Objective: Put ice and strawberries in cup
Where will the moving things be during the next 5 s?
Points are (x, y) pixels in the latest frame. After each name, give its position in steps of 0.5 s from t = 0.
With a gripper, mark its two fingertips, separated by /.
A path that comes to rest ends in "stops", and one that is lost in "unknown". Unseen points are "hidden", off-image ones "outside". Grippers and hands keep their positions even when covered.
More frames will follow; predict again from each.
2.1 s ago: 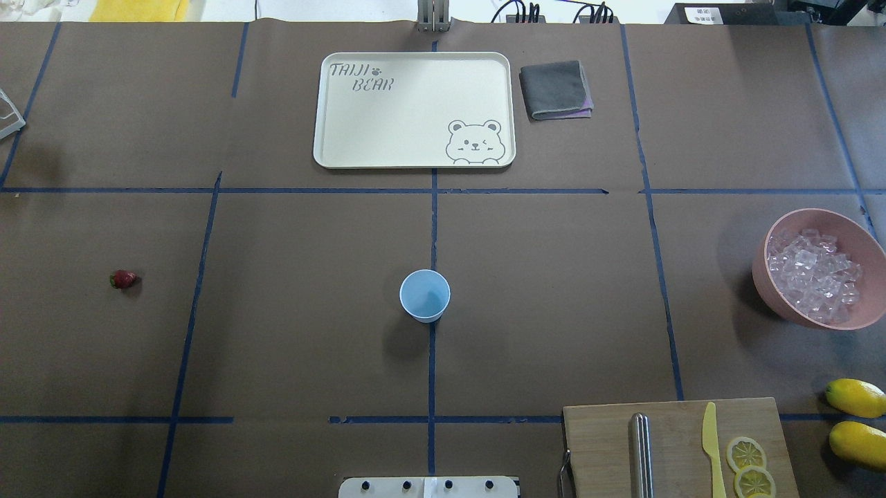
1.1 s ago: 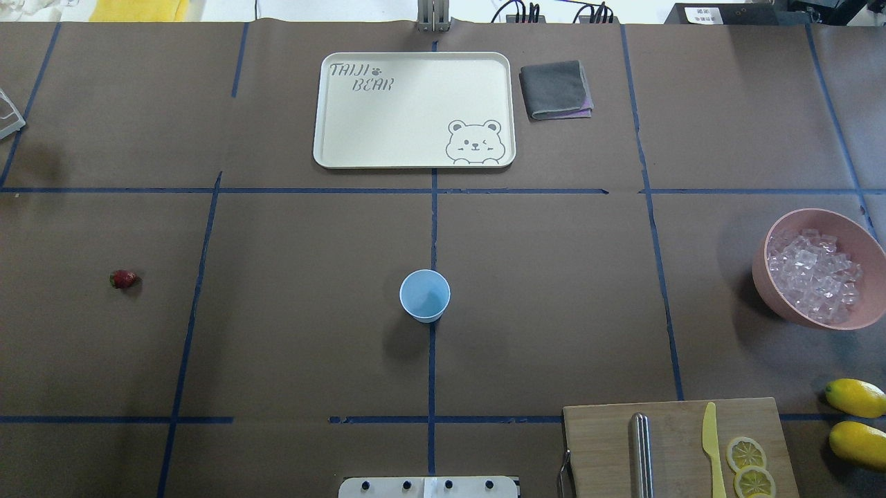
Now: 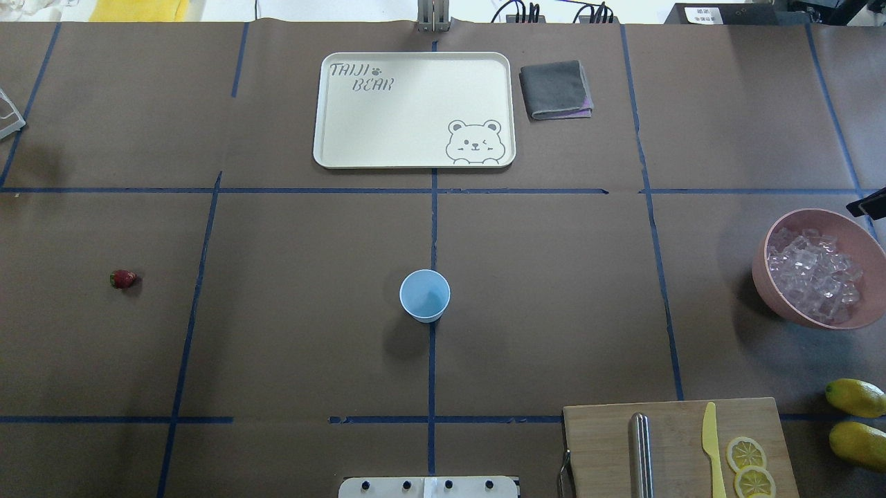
clear ice cube: (807, 268) (807, 268) (807, 268) (807, 268) (806, 266) (813, 244) (774, 225) (677, 222) (605, 220) hidden hidden
right gripper: (849, 209)/(872, 216) (804, 241)/(827, 249) (797, 257)/(820, 265) (799, 269)/(822, 276) (799, 265)/(816, 270) (808, 246)/(819, 250) (769, 228)/(779, 231) (670, 222)/(683, 224) (561, 226)/(576, 228) (439, 261)/(455, 263) (407, 288)/(422, 290)

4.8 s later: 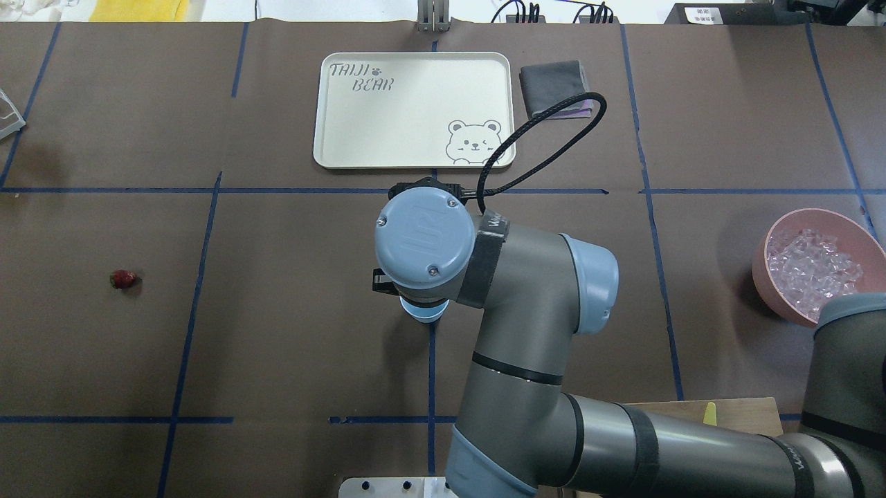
right gripper: (406, 286)/(421, 288) (409, 293)/(425, 294) (400, 284)/(423, 287) (406, 272)/(434, 276) (471, 255)/(496, 256) (580, 250)/(604, 247) (714, 236)/(739, 232) (770, 239)/(794, 235) (811, 241)/(835, 238) (813, 241)/(836, 240) (821, 262)/(843, 259)

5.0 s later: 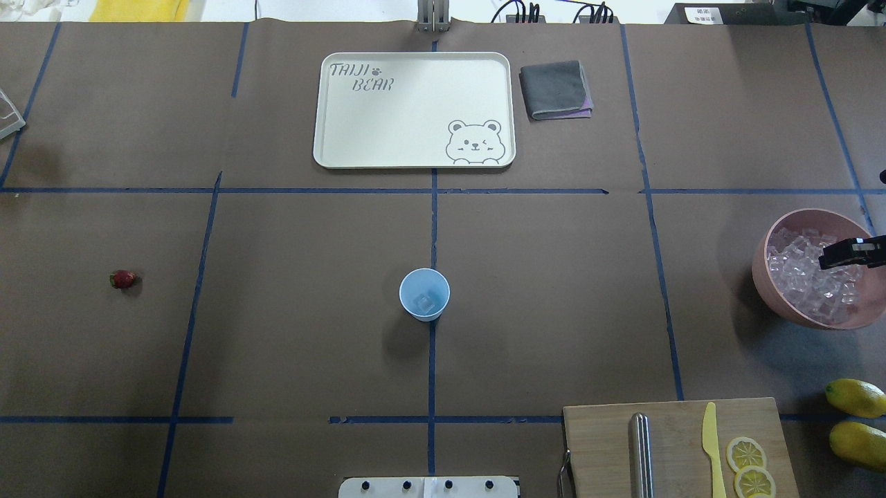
right gripper: (821, 261)/(843, 259) (825, 268)/(847, 266) (822, 270)/(845, 267) (820, 266)/(843, 266) (830, 267)/(843, 267) (765, 247)/(777, 247) (687, 224)/(700, 224) (604, 208)/(618, 208) (478, 258)/(493, 259) (408, 289)/(424, 291) (405, 295)/(427, 296)

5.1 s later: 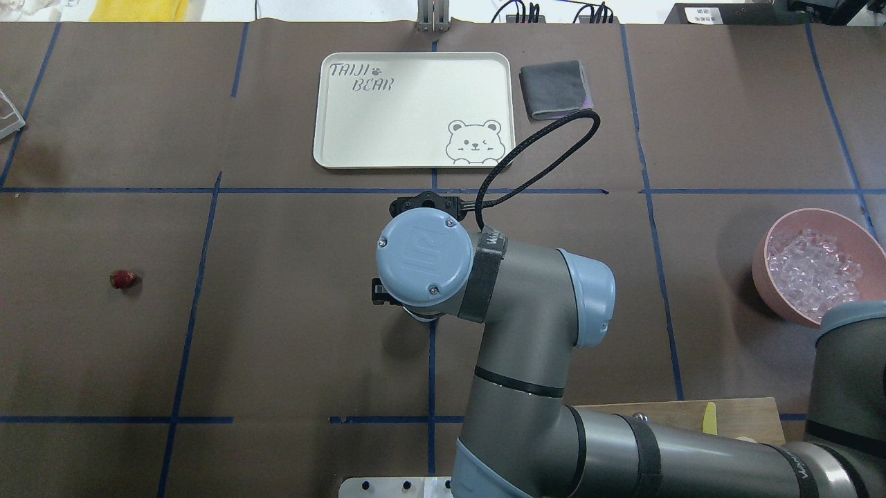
clear ice cube: (829, 297) (829, 297) (829, 297) (829, 297) (829, 297) (829, 297) (829, 297) (829, 297) (829, 297) (828, 295) (809, 272)
right gripper: (403, 296)/(428, 297) (424, 250)/(448, 252) (534, 216)/(558, 216) (708, 222)/(731, 218) (792, 242)/(816, 238) (809, 256)/(832, 252) (815, 277)/(838, 274) (818, 292)/(840, 289) (823, 299)/(842, 298) (826, 294)/(837, 297) (808, 273)/(818, 276)

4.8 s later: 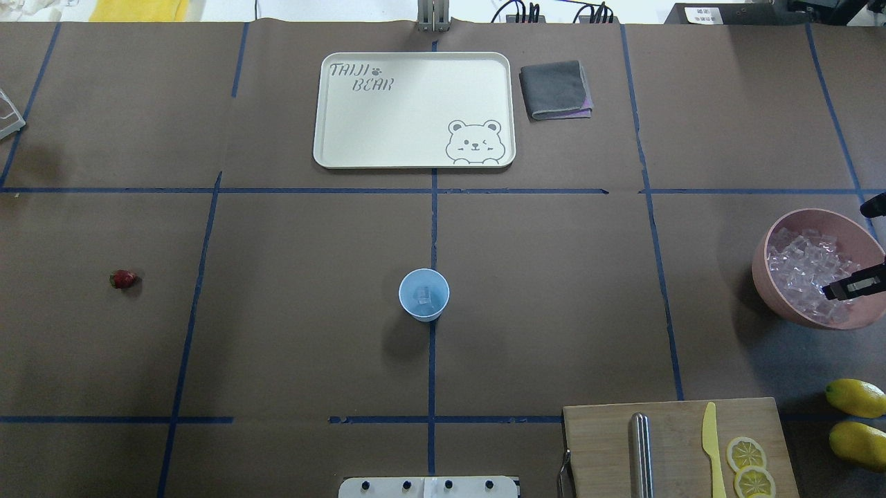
clear ice cube: (825, 292) (775, 231) hidden hidden hidden hidden hidden (419, 295) stops
right gripper: (824, 292)/(835, 295) (776, 233)/(785, 237) (643, 214)/(654, 218) (494, 231)/(508, 235) (419, 263)/(434, 265) (407, 291)/(423, 292) (396, 282)/(418, 284) (431, 243)/(458, 243) (564, 178)/(589, 171) (729, 140)/(750, 130) outside

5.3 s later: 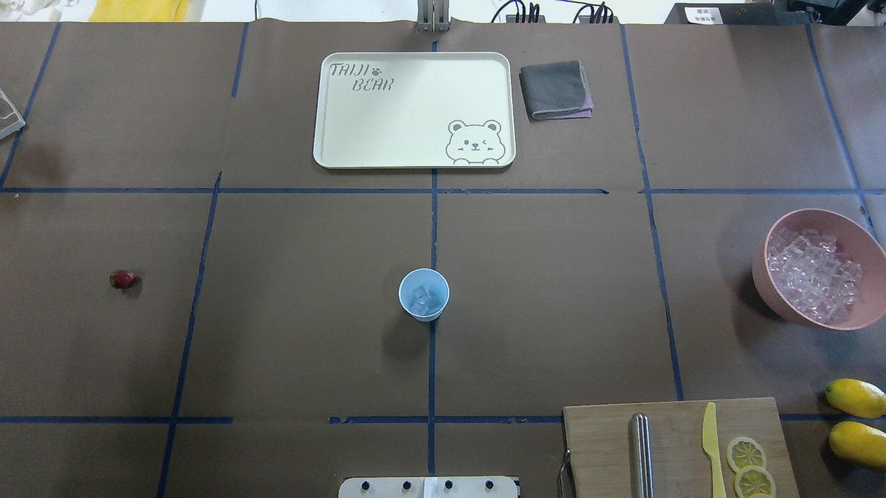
red strawberry: (123, 279) (123, 279) (123, 279) (123, 279) (123, 279) (123, 279) (123, 279) (123, 279) (126, 277) (136, 269) (173, 245)
left gripper: outside outside outside outside (78, 246)/(61, 243) (127, 271)/(109, 270) (137, 279)/(115, 278) (140, 279)/(116, 278) (136, 278)/(120, 279) (146, 269)/(130, 270) (183, 243)/(166, 246)

